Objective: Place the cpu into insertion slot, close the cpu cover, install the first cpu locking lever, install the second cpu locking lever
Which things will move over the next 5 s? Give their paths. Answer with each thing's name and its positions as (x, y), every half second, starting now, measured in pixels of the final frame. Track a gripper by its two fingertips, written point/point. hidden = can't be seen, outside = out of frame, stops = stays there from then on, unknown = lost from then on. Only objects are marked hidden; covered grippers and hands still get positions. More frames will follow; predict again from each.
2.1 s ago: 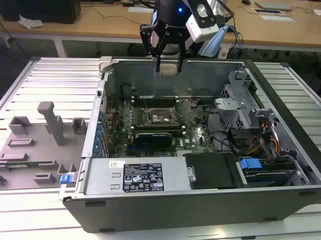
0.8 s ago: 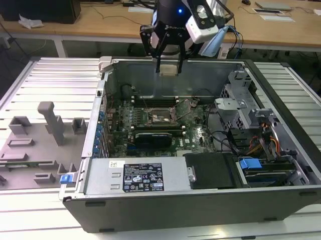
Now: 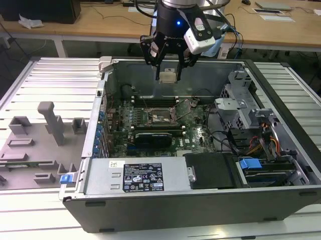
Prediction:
silver square CPU: (168, 77) (168, 82) (167, 85) (167, 86) (167, 88) (167, 89) (167, 89) (167, 90) (167, 91) stops
gripper: (176, 80)/(159, 79) (176, 83)/(159, 82) (176, 86)/(159, 85) (176, 88)/(159, 86) (176, 90)/(159, 87) (176, 92)/(159, 88) (176, 93)/(160, 88) (176, 94)/(161, 88) (175, 95)/(162, 88) (175, 97)/(162, 89) (175, 98)/(163, 89)

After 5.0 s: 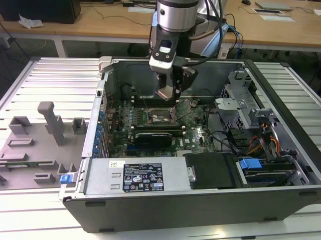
silver square CPU: (167, 93) (167, 93) (167, 94) (166, 95) (166, 95) (166, 96) (165, 97) (165, 98) (165, 100) stops
gripper: (175, 98)/(163, 89) (174, 99)/(164, 89) (174, 100)/(165, 90) (173, 100)/(166, 90) (172, 102)/(166, 91) (172, 102)/(166, 92) (172, 103)/(166, 92) (171, 103)/(166, 93) (171, 106)/(166, 95) (170, 108)/(166, 97) (170, 109)/(166, 98)

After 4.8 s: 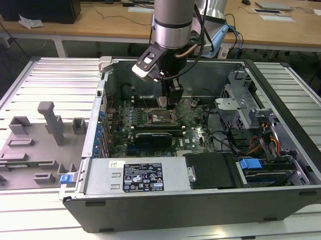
silver square CPU: (165, 101) (165, 102) (166, 103) (166, 104) (167, 106) (167, 107) (166, 108) (165, 109) (163, 110) (162, 112) (162, 113)
gripper: (170, 108)/(166, 98) (171, 109)/(167, 99) (171, 110)/(167, 99) (170, 112)/(168, 101) (170, 112)/(168, 102) (170, 113)/(169, 103) (169, 115)/(167, 105) (167, 116)/(166, 105) (166, 117)/(164, 106) (164, 118)/(163, 108) (163, 120)/(162, 109)

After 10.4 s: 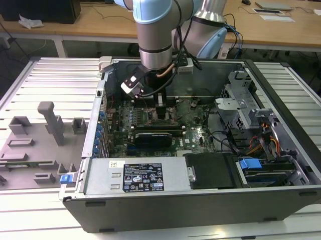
gripper: (162, 118)/(162, 112) (162, 115)/(162, 115) (162, 115)/(162, 115) (162, 113)/(162, 112) (163, 107)/(163, 107) (163, 104)/(163, 104) (162, 104)/(162, 104) (159, 104)/(159, 104) (162, 104)/(162, 104) stops

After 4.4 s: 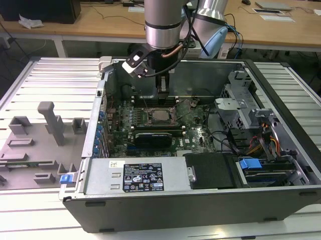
gripper: (162, 103)/(162, 103) (162, 103)/(162, 103) (162, 103)/(162, 103) (162, 103)/(162, 103) (171, 104)/(171, 103) (179, 104)/(179, 104) (183, 103)/(183, 103) (192, 103)/(192, 103) (196, 104)/(196, 104) (196, 107)/(196, 107) (196, 107)/(195, 107)

